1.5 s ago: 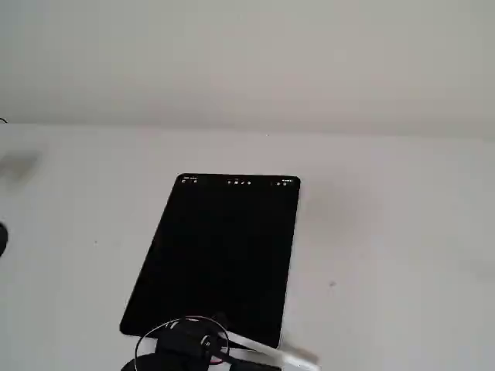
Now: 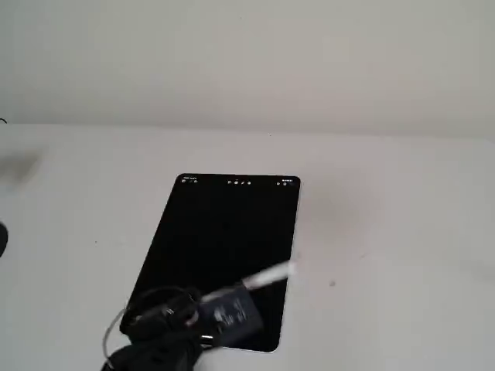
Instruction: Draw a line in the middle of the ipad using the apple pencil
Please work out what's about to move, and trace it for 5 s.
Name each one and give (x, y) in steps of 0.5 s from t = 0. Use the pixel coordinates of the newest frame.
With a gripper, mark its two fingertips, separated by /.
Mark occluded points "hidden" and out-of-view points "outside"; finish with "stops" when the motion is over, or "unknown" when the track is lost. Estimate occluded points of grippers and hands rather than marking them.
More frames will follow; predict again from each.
white Apple Pencil: (240, 287) (227, 239) (214, 191) (209, 164) (215, 168) (217, 171) (216, 173) (212, 182) (207, 197) (204, 213) (202, 226)
black robot gripper: (193, 305)/(192, 291) (199, 262)/(202, 253) (205, 220)/(212, 214) (211, 195)/(220, 191) (216, 196)/(225, 193) (217, 197)/(227, 194) (217, 199)/(226, 196) (214, 209)/(224, 205) (210, 224)/(220, 219) (207, 240)/(217, 235) (204, 254)/(213, 250)

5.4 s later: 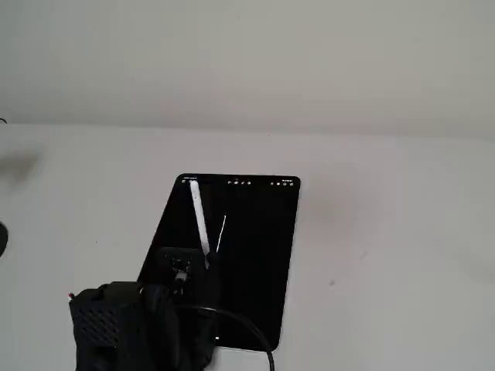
white Apple Pencil: (202, 229) (203, 229) (203, 229) (203, 195) (239, 229) (249, 260) (247, 301) (247, 325) stops
black robot gripper: (204, 257)/(213, 253) (205, 257)/(214, 253) (205, 257)/(214, 253) (196, 220)/(207, 220) (201, 245)/(203, 234) (196, 270)/(195, 256) (193, 306)/(194, 293) (195, 327)/(197, 314) stops

